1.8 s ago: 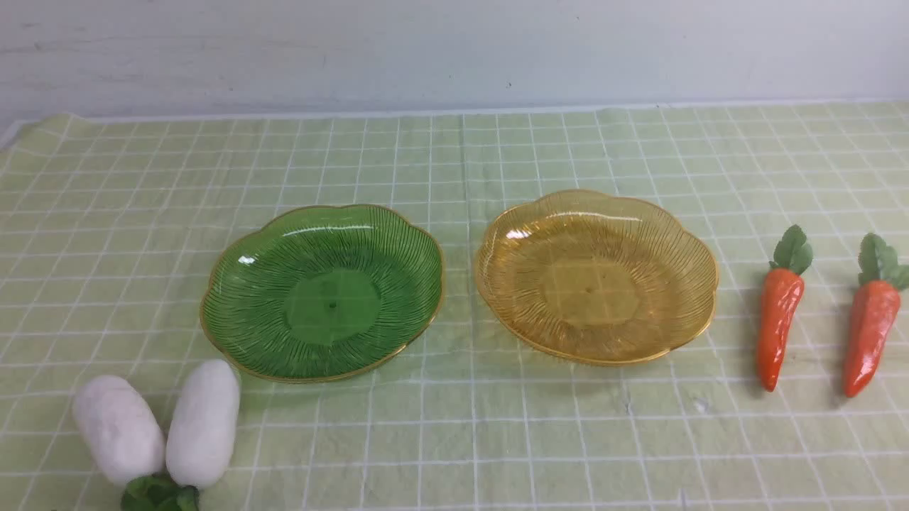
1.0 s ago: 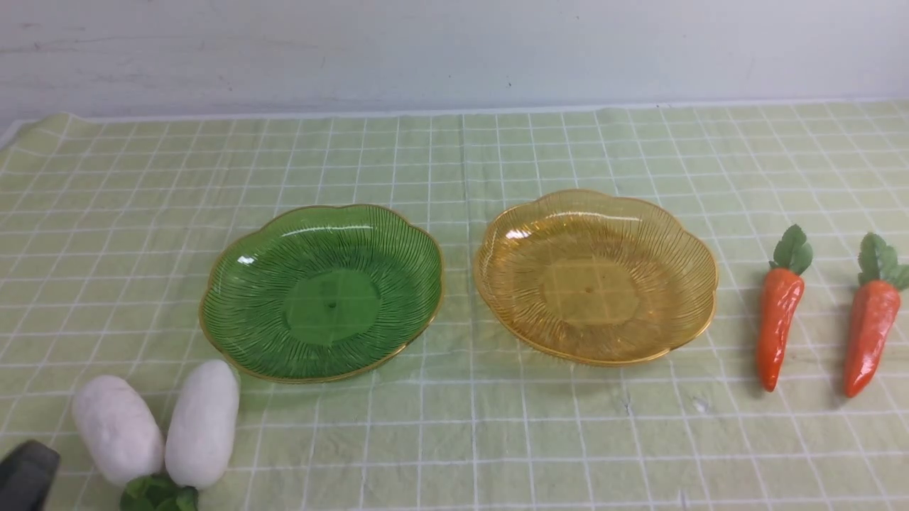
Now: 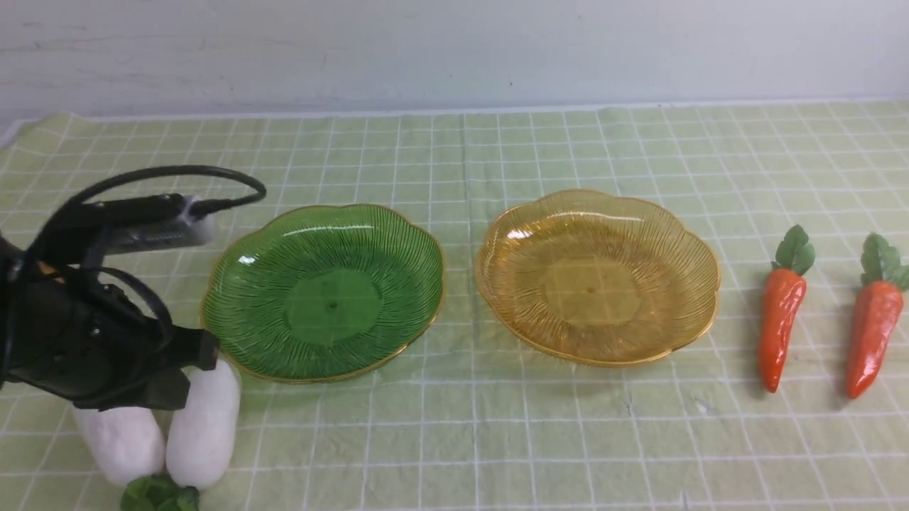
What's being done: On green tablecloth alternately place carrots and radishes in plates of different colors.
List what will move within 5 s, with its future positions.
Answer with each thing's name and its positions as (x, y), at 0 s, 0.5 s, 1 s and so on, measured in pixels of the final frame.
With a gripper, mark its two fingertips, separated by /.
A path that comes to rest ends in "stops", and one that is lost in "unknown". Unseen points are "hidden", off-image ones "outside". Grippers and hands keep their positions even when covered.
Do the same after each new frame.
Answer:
white radish: (200, 430) (200, 430) (200, 430) (216, 392) (271, 281) (301, 292) stops
white radish: (122, 440) (122, 440) (122, 440) (122, 440) (122, 440) (122, 440) (122, 440) (122, 440) (107, 431) (227, 349) (351, 272)
robot's left gripper: (180, 394)/(180, 394) (193, 387)/(201, 388) (174, 409)/(242, 418) (197, 359)/(251, 358) (250, 250)/(296, 241) (199, 249)/(255, 235) (60, 387)/(61, 387) (44, 405)/(130, 385) (76, 442)/(133, 429) (274, 238)/(321, 237) (333, 261)/(384, 256)
robot's right gripper: outside outside (877, 372)/(877, 372) (876, 373)/(876, 373) (875, 373)/(875, 373) (873, 376)/(873, 376) (872, 377)/(872, 377) (870, 376)/(870, 376) (862, 382)/(862, 382) (862, 334)/(863, 334) (843, 350)/(844, 350)

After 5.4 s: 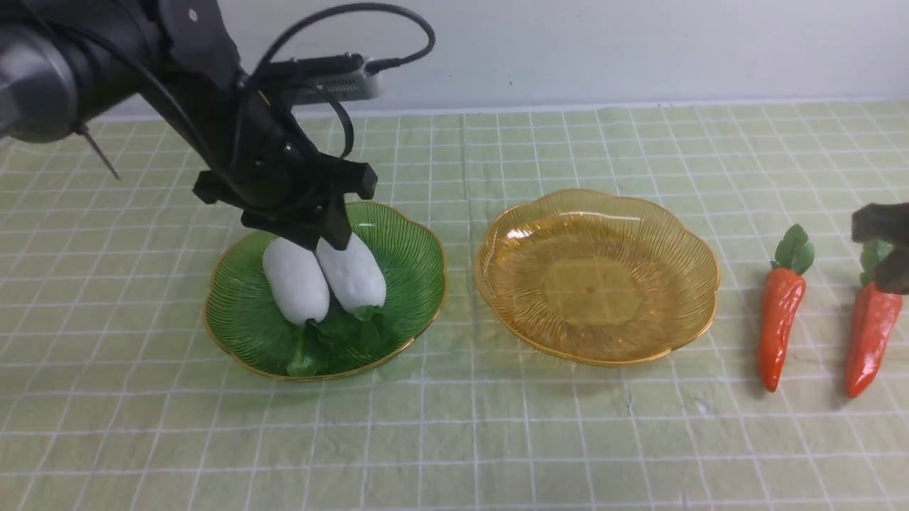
orange carrot: (781, 304) (783, 303) (754, 284) (594, 237) (590, 269) (585, 271) stops
orange carrot: (873, 311) (873, 311) (873, 311) (873, 311) (873, 311) (873, 311) (788, 280) (681, 242) (626, 252) (618, 268) (618, 268)
robot's left gripper: (318, 239)/(341, 239) (227, 283)/(227, 283) (179, 363)/(179, 363) (175, 363)/(175, 363) (162, 382)/(162, 382) (150, 381)/(150, 381) (144, 382)/(144, 382) (145, 382)/(145, 382) (140, 396)/(140, 396) (172, 362)/(172, 362) (190, 317)/(190, 317)
robot's right gripper: (884, 282)/(893, 283) (776, 302)/(829, 312) (767, 288)/(797, 294) (574, 246)/(604, 252) (697, 239)/(741, 227) (890, 307)/outside (849, 335)/(884, 346) (674, 248)/(693, 257) (634, 243)/(687, 257) (849, 85)/(849, 85) outside

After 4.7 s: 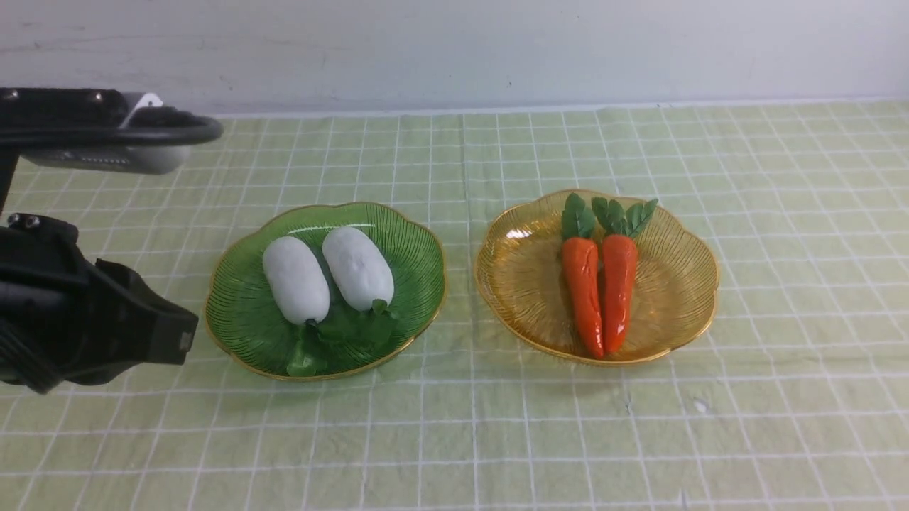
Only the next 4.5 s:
robot's left gripper: (186, 329)/(186, 329) (193, 306)/(193, 306) (106, 352)/(106, 352) (52, 383)/(52, 383) (38, 457)/(38, 457) outside stops

